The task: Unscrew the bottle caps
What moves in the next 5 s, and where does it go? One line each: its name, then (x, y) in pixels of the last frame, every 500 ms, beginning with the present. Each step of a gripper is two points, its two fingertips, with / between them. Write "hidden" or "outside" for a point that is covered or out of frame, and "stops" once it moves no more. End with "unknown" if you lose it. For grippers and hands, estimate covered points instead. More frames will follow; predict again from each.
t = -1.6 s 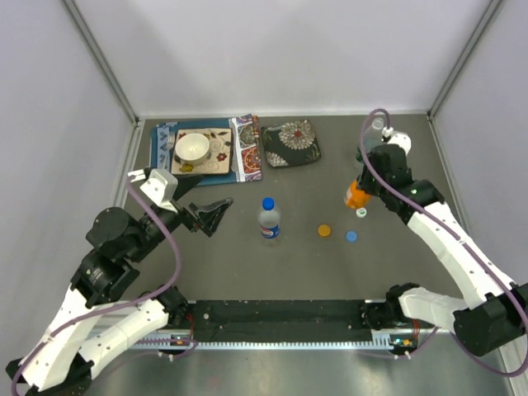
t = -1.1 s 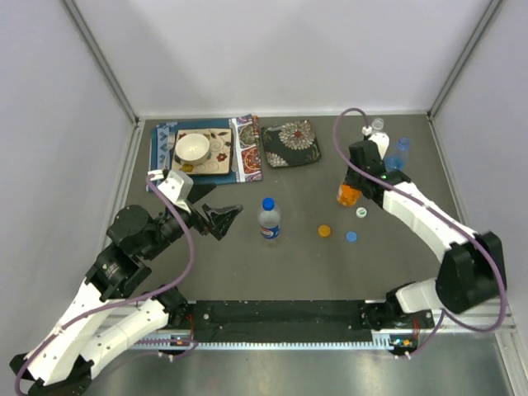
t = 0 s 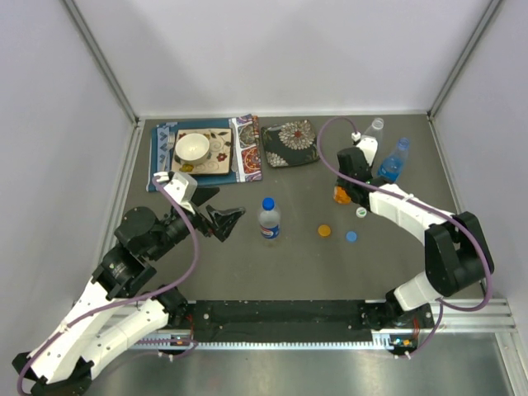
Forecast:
robot's left gripper: (220, 189)/(245, 208) (221, 189)/(246, 208) (222, 190)/(246, 209) (192, 194)/(222, 198) (182, 208)/(212, 207) (186, 212)/(215, 210) (189, 210)/(219, 210) (248, 195)/(265, 211) (267, 193)/(279, 214) (273, 198)/(283, 216) (279, 203)/(283, 215)
robot's right gripper: (345, 178)/(355, 180) (341, 179)/(358, 183) (332, 164)/(355, 168) (269, 175)/(290, 166) (254, 200)/(272, 186) (261, 207)/(273, 199) (272, 198)/(279, 195) (282, 177)/(289, 175) (279, 176)/(284, 173) stops

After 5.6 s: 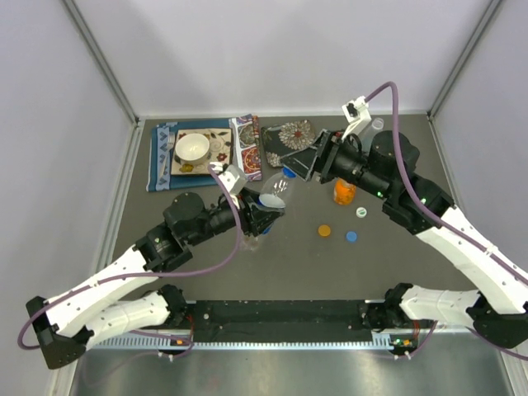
clear Pepsi bottle: (267, 210) (260, 201) (260, 205) (261, 226) (260, 248) (261, 249) (262, 217) (263, 207) stops
dark blue bottle cap: (290, 171) (280, 160) (278, 164) (282, 189) (288, 219) (293, 221) (289, 183) (289, 171) hidden hidden hidden
robot's left gripper: (273, 198)/(283, 210) (265, 191)/(277, 201) (266, 194)/(278, 204) (275, 216)/(279, 232) (275, 243)/(270, 259) (277, 252)/(269, 266) (271, 208)/(276, 221) (264, 194)/(275, 204) (264, 192)/(276, 202) stops
robot's right gripper: (282, 158)/(295, 156) (279, 160)/(288, 159) (280, 162)/(283, 161) (283, 189)/(283, 184) (290, 224)/(288, 217) (297, 234)/(293, 226) (300, 173)/(312, 149) (292, 145)/(310, 140) (277, 156)/(293, 153) (276, 163)/(287, 161) (273, 160)/(287, 158)

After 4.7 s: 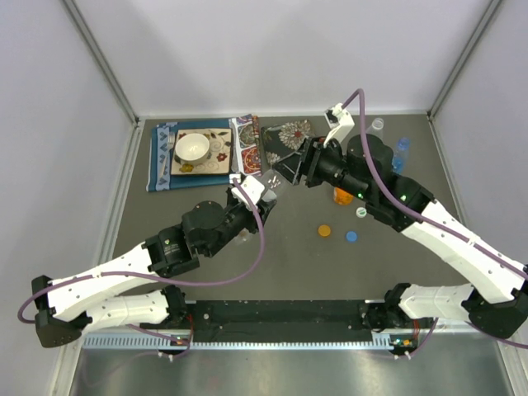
clear Pepsi bottle: (262, 204) (261, 204) (261, 205) (259, 214) (265, 237) (266, 250) (269, 245) (267, 220) (267, 209) (263, 203) (263, 207)
dark blue bottle cap: hidden hidden hidden hidden (296, 207) (301, 220) (304, 215) (299, 185) (295, 172) (286, 164) hidden
robot's left gripper: (263, 191)/(275, 201) (262, 190)/(274, 200) (261, 191)/(273, 201) (265, 200)/(275, 212) (281, 231)/(282, 244) (284, 247)/(278, 258) (286, 240)/(282, 251) (278, 210)/(282, 220) (269, 194)/(277, 203) (265, 190)/(275, 198) (265, 191)/(274, 199)
robot's right gripper: (274, 164)/(288, 162) (273, 158)/(285, 157) (276, 157)/(281, 157) (273, 169)/(278, 165) (285, 207)/(283, 197) (294, 228)/(289, 217) (298, 225)/(291, 208) (303, 161)/(313, 135) (283, 148)/(299, 145) (276, 154)/(290, 152) (278, 157)/(284, 156)

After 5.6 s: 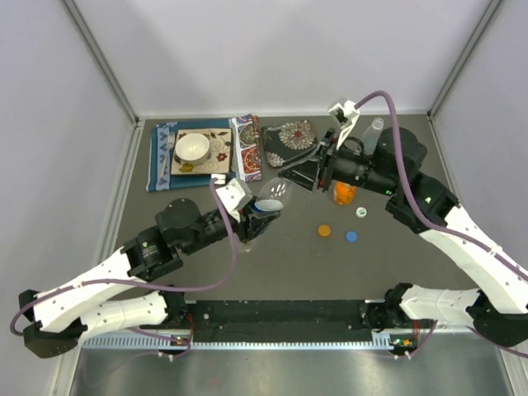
clear Pepsi bottle: (262, 211) (265, 231) (269, 250) (270, 239) (271, 221) (268, 207) (263, 202) (262, 202) (260, 208) (265, 233) (270, 250)
dark blue bottle cap: hidden hidden (308, 222) (305, 208) (301, 184) (293, 168) (283, 161) (282, 162) (282, 169) (297, 201) (308, 229)
robot's left gripper: (273, 203)/(280, 213) (284, 236)/(281, 248) (287, 249)/(281, 258) (285, 240)/(281, 251) (285, 212)/(288, 222) (271, 192)/(279, 200) (265, 189)/(274, 196) (264, 189)/(274, 196) (265, 195)/(274, 203) (279, 227)/(279, 240) (288, 250)/(282, 261)
robot's right gripper: (278, 171)/(282, 166) (293, 217)/(289, 206) (302, 231)/(295, 220) (311, 236)/(296, 205) (298, 151)/(313, 132) (287, 144)/(307, 143) (276, 151)/(292, 150) (278, 153)/(287, 153) (274, 160)/(278, 157) (290, 206)/(288, 197) (306, 237)/(299, 227)

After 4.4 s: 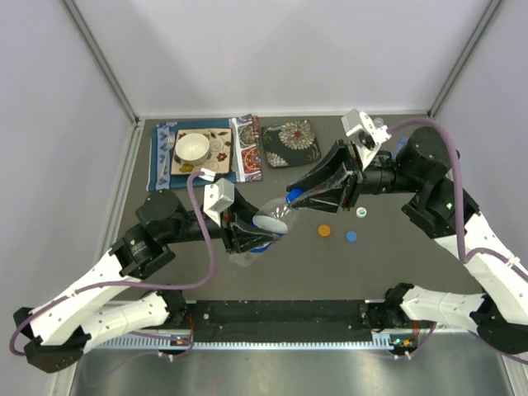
clear Pepsi bottle: (264, 230) (269, 248) (267, 245) (256, 223) (229, 214) (223, 217) (223, 219) (224, 220) (229, 221) (235, 222) (235, 222)
dark blue bottle cap: (295, 197) (306, 225) (309, 218) (311, 171) hidden hidden hidden (303, 223) stops
robot's left gripper: (278, 221)/(280, 234) (287, 248)/(281, 260) (286, 242)/(280, 253) (271, 217)/(273, 228) (236, 204)/(243, 213) (231, 209)/(238, 217) (231, 210)/(238, 218) (231, 212)/(239, 220) (237, 213)/(244, 221) (245, 214)/(252, 222) (245, 215)/(252, 222)
robot's right gripper: (289, 200)/(288, 191) (304, 233)/(297, 223) (316, 249)/(307, 239) (301, 172)/(303, 164) (311, 196)/(318, 195) (302, 212)/(308, 212) (298, 217)/(306, 216) (292, 208)/(311, 207) (283, 143)/(303, 139) (243, 187)/(257, 177) (248, 185)/(253, 181)

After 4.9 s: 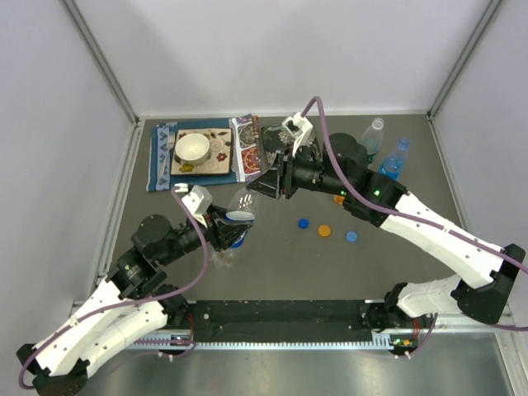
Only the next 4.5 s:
clear Pepsi bottle: (235, 222) (245, 214) (275, 187) (299, 174) hidden hidden hidden hidden (305, 176) (305, 176)
robot's left gripper: (245, 214)/(252, 222) (240, 209)/(257, 227) (214, 206)/(237, 223) (211, 209)/(235, 226) (213, 211)/(236, 227) (214, 211)/(237, 227) (215, 211)/(239, 227) stops
robot's right gripper: (248, 185)/(253, 181) (250, 185)/(255, 181) (287, 146)/(296, 143) (298, 142)/(307, 139) (302, 151)/(310, 149) (301, 153)/(310, 152) (299, 154)/(312, 152) (299, 159)/(314, 156) (297, 160)/(319, 156) (298, 155)/(330, 151)

